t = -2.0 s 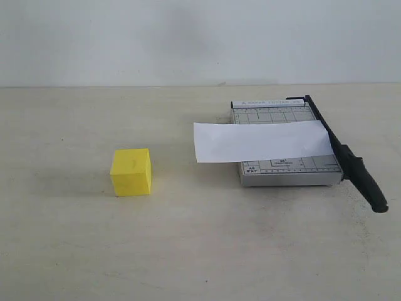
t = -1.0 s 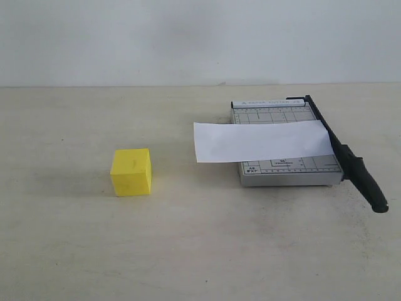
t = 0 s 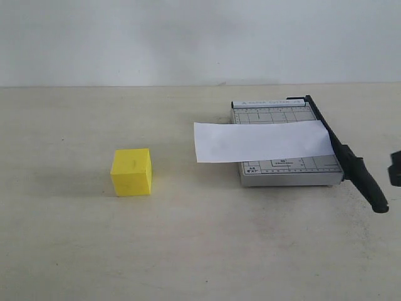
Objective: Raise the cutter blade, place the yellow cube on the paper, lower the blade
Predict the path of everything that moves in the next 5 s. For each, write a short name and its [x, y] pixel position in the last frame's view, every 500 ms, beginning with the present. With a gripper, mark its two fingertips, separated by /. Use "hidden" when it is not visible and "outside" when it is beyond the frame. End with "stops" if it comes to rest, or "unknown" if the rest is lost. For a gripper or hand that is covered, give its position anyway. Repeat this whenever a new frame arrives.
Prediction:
black cutter blade arm: [351, 161] [351, 161] [351, 161] [351, 161] [357, 134] [360, 115] [361, 111] stops
robot's right gripper: outside [378, 170]/outside [367, 179]/outside [375, 182]/[390, 180] [387, 145]/outside [398, 103]/outside [386, 91]/outside outside outside outside outside

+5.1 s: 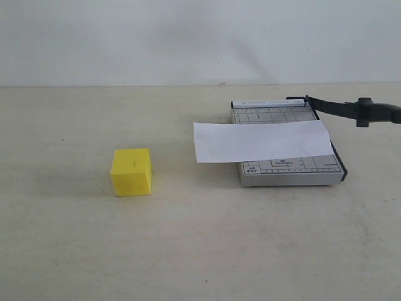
robot's left gripper: outside outside outside outside outside outside [49, 103]/[70, 118] [159, 138]/[180, 159] [251, 151]/[273, 176] [280, 128]/[305, 148] [277, 136]/[280, 138]

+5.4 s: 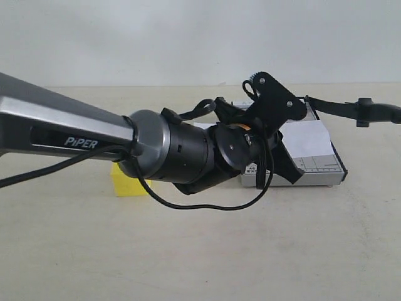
white paper strip: [263, 142] [263, 142] [265, 142] [275, 142] [289, 146] [293, 150] [296, 152] stops
robot's left gripper: [274, 131]/[276, 133] [279, 139]/[282, 140] [278, 153]/[280, 154] [292, 154]/[294, 156] [303, 158]/[305, 159] [299, 149]/[319, 167] [305, 113]/[326, 134] [249, 98]/[271, 113] [189, 104]/[210, 119] [184, 111]/[204, 131] [136, 102]/[163, 115]

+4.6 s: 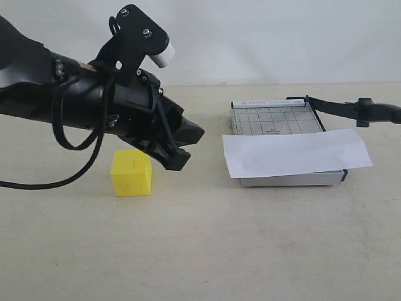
yellow cube: [132, 172] [132, 172] [132, 172] [132, 172] [132, 172] [132, 172] [132, 172] [132, 172] [132, 172] [172, 162] [249, 145]
robot's left gripper: [181, 116]/[201, 137] [134, 98]/[162, 108] [104, 137]/[147, 137] [118, 138]/[159, 137] [110, 138]/[151, 139] [117, 151]/[157, 151] [107, 156]/[154, 157] [107, 164]/[153, 168] [113, 169]/[155, 173] [119, 156]/[151, 169] [238, 123]/[271, 142]

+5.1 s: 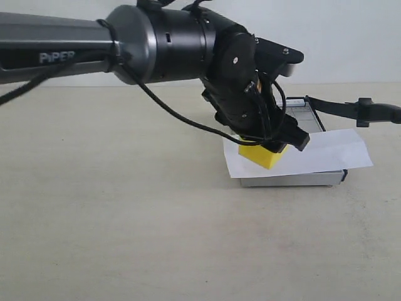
yellow cube: [264, 142] [268, 136] [273, 131] [275, 132] [276, 138] stops
robot's left gripper: [248, 127]/[281, 146] [264, 122]/[298, 137] [264, 122]/[297, 137] [261, 122]/[294, 136] [261, 132]/[293, 146] [262, 131]/[294, 146] [261, 132]/[294, 147] [262, 127]/[297, 142] [262, 122]/[303, 139] [282, 90]/[311, 98] [305, 78]/[309, 78]

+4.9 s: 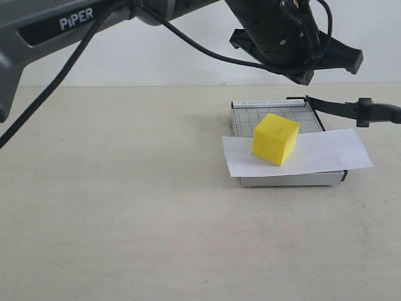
robot's left gripper: [305, 81]/[309, 82] [310, 74]/[313, 74] [321, 44]/[325, 45] [345, 70]/[350, 70] outside outside outside outside outside outside outside

